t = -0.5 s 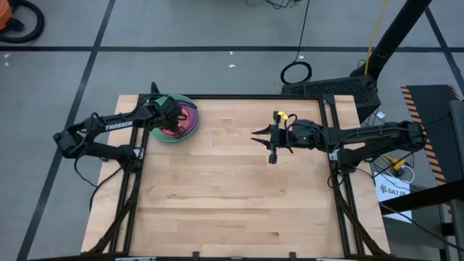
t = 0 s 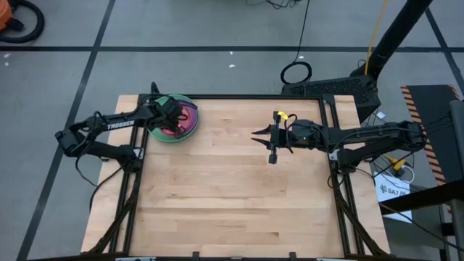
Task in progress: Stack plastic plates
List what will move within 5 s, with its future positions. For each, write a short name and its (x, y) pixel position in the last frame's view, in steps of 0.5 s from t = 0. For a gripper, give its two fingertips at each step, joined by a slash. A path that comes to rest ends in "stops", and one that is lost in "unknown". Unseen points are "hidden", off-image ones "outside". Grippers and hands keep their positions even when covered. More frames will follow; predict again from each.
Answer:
robot's left gripper: (175, 122)/(176, 122) (172, 121)/(173, 121) (184, 123)/(185, 124) (188, 140)/(188, 141) (187, 150)/(186, 152) (178, 154)/(178, 155) (180, 161)/(180, 161) (182, 153)/(182, 154) stops
robot's right gripper: (251, 137)/(252, 134) (251, 137)/(252, 134) (253, 140)/(253, 136) (255, 142)/(255, 139) (275, 144)/(275, 141) (289, 145)/(290, 142) stops

